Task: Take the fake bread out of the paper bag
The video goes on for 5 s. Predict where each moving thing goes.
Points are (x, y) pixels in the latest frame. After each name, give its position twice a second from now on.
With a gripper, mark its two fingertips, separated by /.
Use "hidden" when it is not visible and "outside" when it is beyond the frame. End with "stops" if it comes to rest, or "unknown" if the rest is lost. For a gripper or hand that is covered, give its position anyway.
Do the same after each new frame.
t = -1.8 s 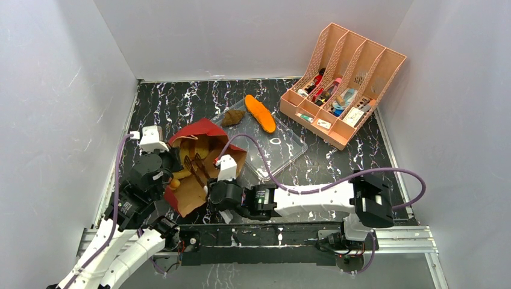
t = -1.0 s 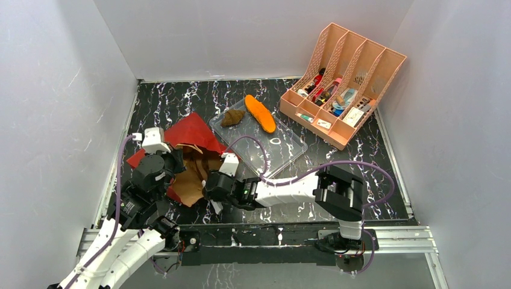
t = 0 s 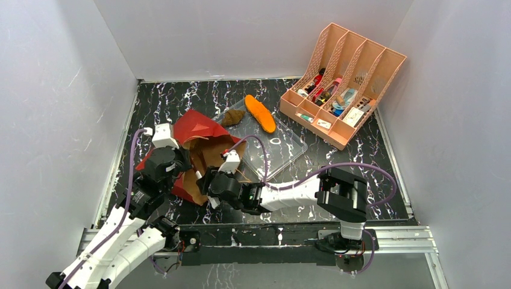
red paper bag: (192, 157) (192, 156) (193, 155) (194, 155) (196, 155) (196, 155) (196, 155) (196, 155) (196, 155) (192, 154) (192, 145)
metal tongs: (200, 176) (197, 172) (199, 168) (201, 165) (208, 163) (216, 163) (216, 164) (212, 160) (215, 160) (227, 166) (247, 186)
small bread slice: hidden hidden hidden hidden hidden hidden hidden hidden hidden (214, 140) (226, 150)
robot's left gripper: (188, 150)/(188, 150) (190, 151)/(190, 151) (192, 151)/(192, 151) (193, 151)/(193, 151) (194, 150)/(194, 150) (192, 150)/(192, 150) (193, 149)/(193, 149) (193, 149)/(193, 149) (193, 149)/(193, 149) (193, 147)/(193, 147) (191, 137)/(191, 137)
robot's right gripper: (198, 182)/(206, 181) (192, 176)/(201, 175) (195, 175)/(205, 174) (199, 169)/(208, 168) (206, 170)/(213, 169) (215, 169)/(222, 168) (214, 172)/(220, 171) (210, 169)/(218, 167) (215, 165)/(217, 165) (225, 171)/(228, 170) (245, 198)/(249, 197)

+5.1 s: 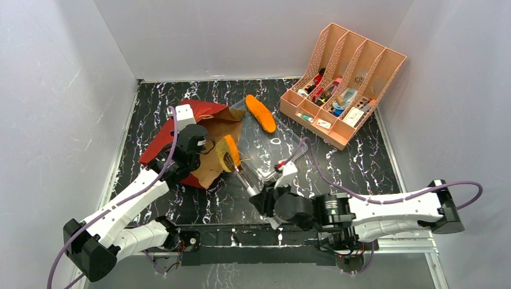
red paper bag: (192, 144) (190, 145) (193, 153) (196, 157) (197, 158) (197, 158) (197, 159) (198, 159) (199, 158) (200, 161) (201, 163)
metal tongs: (251, 190) (266, 178) (258, 162) (252, 152) (250, 151) (252, 152) (263, 149) (261, 162) (249, 184) (234, 189) (223, 190)
small bread slice: (228, 152) (252, 139) (249, 132) (245, 126) (243, 127) (244, 132) stops
robot's left gripper: (190, 136)/(190, 136) (183, 139)/(183, 139) (175, 143)/(175, 143) (177, 144)/(177, 144) (178, 144)/(178, 144) (178, 144)/(178, 144) (178, 145)/(178, 145) (181, 145)/(181, 145) stops
robot's right gripper: (252, 198)/(255, 197) (269, 187)/(272, 187) (259, 168)/(262, 168) (247, 160)/(251, 160) (243, 156)/(250, 158) (247, 160)/(255, 161) (260, 157)/(267, 159) (255, 161)/(263, 161) (246, 197)/(254, 194) (233, 205)/(241, 201) (224, 201)/(233, 197)

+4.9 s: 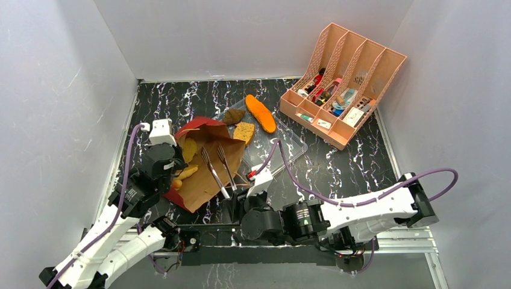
metal tongs: (225, 188) (212, 196) (214, 177) (210, 172) (203, 167) (198, 164) (196, 163) (203, 166) (215, 169) (223, 173) (224, 175)
large bread slice: (188, 149) (190, 151) (190, 152) (189, 151) hidden hidden hidden hidden hidden (200, 149) (200, 149)
robot's left gripper: (180, 148)/(180, 148) (182, 150)/(182, 150) (186, 151)/(186, 151) (188, 152)/(188, 152) stops
robot's right gripper: (226, 201)/(234, 198) (212, 207)/(220, 203) (209, 181)/(217, 180) (206, 179)/(213, 178) (198, 171)/(205, 169) (193, 172)/(200, 170) (190, 168)/(198, 166) (197, 172)/(204, 169) (214, 177)/(220, 174) (220, 181)/(227, 179) (224, 181)/(229, 182)

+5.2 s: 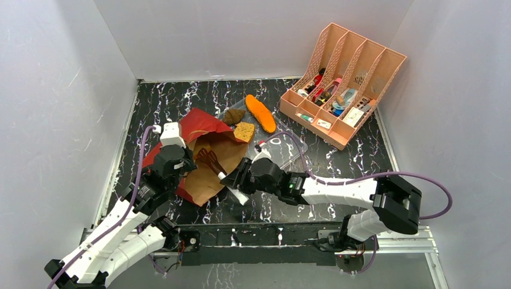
red paper bag: (194, 156) (194, 156) (194, 156) (194, 156) (195, 156) (195, 155) (189, 150) (185, 148) (186, 152) (188, 155) (189, 155)
metal tongs: (223, 176) (221, 176) (219, 176) (214, 174) (213, 168) (217, 165) (239, 166) (267, 166) (265, 161) (262, 154) (260, 151)
large bread slice: (200, 149) (200, 149) (200, 149) (201, 149) (202, 148) (204, 146) (218, 143) (243, 137) (246, 134) (248, 130) (246, 129)
robot's left gripper: (191, 152)/(191, 152) (191, 152)/(191, 152) (192, 152)/(192, 152) (193, 151)/(193, 151) (193, 152)/(193, 152) (192, 150)/(192, 150) (186, 145)/(186, 145) (180, 143)/(180, 143) (172, 145)/(172, 145) stops
robot's right gripper: (221, 182)/(226, 184) (219, 183)/(223, 187) (217, 182)/(221, 188) (211, 179)/(215, 185) (208, 170)/(211, 175) (213, 169)/(215, 172) (238, 174)/(240, 176) (269, 177)/(271, 179) (264, 176)/(267, 178) (259, 159)/(262, 161) (255, 155)/(257, 157)

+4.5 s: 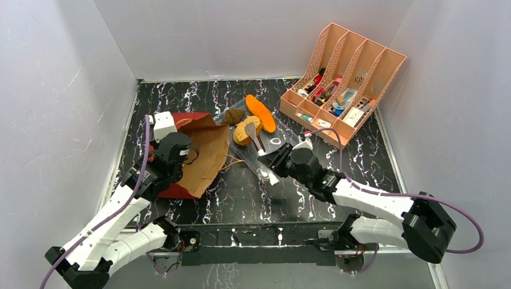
metal tongs: (262, 154) (260, 151) (259, 149) (259, 150) (255, 157) (254, 173) (253, 179) (252, 180) (252, 181) (254, 177) (256, 161)
large bread slice: (248, 130) (246, 129) (244, 128) (245, 130) (242, 130) (236, 136) (244, 138) (246, 138) stops
robot's right gripper: (259, 159)/(262, 161) (255, 154)/(257, 156) (256, 152)/(258, 155) (255, 155)/(259, 160) (263, 153)/(267, 158) (270, 157)/(274, 162) (263, 168)/(270, 170) (257, 185)/(264, 185) (258, 192)/(260, 192) (257, 188)/(257, 188) (262, 174)/(262, 174)

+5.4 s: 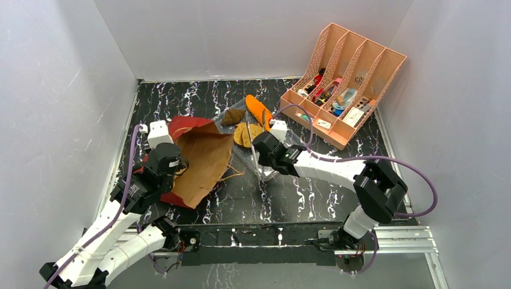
metal tongs: (258, 145) (253, 151) (242, 173) (226, 194) (214, 190) (211, 181) (217, 185) stops
robot's left gripper: (173, 153)/(173, 153) (174, 153)/(174, 153) (182, 153)/(182, 153) (186, 155)/(186, 155) (188, 158)/(188, 158) (191, 161)/(191, 161) (194, 162)/(194, 162) (196, 162)/(196, 162) (196, 162)/(196, 162) (196, 162)/(196, 162) (191, 166)/(191, 166)
robot's right gripper: (262, 156)/(262, 156) (264, 152)/(264, 152) (257, 182)/(257, 182) (253, 212)/(253, 212) (234, 198)/(234, 198) (227, 186)/(230, 184) (228, 188)/(240, 180) (220, 188)/(234, 178) (216, 193)/(229, 181) (215, 192)/(226, 182) (217, 190)/(221, 186)

